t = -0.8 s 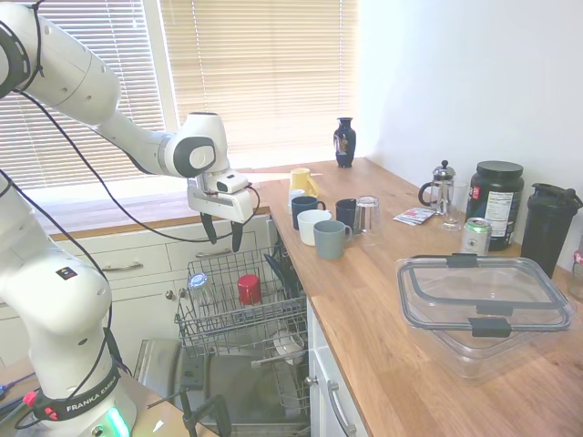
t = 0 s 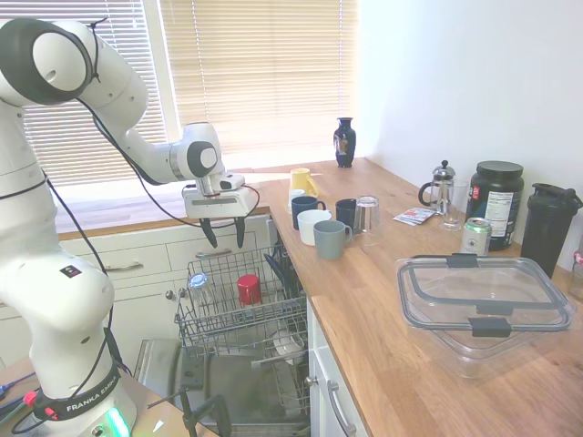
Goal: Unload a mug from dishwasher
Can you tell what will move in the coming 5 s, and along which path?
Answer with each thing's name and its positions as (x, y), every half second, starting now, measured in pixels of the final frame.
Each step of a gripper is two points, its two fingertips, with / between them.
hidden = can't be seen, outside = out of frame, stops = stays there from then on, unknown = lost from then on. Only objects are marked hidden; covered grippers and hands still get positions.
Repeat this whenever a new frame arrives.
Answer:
gripper: (242, 245)/(218, 245) (249, 250)/(225, 252) (248, 262)/(225, 265) (251, 272)/(228, 275) (253, 279)/(231, 282) (256, 289)/(234, 292) (255, 296)/(233, 299) (256, 298)/(234, 300) (255, 297)/(237, 299) (253, 296)/(246, 297) (250, 297)/(248, 297)

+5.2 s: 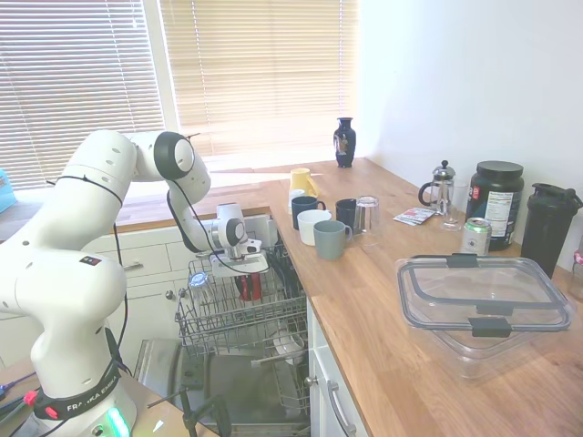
red mug: (249, 287) (248, 271) (246, 251) (247, 228) (256, 216) (267, 210) (274, 208) (284, 205) (287, 209) stops
gripper: (249, 296)/(248, 296) (249, 282)/(247, 282) (244, 259)/(243, 259) (244, 235)/(242, 235) (252, 219)/(251, 219) (262, 219)/(260, 219) (269, 218)/(268, 218) (280, 213)/(279, 213) (284, 218)/(283, 218) stops

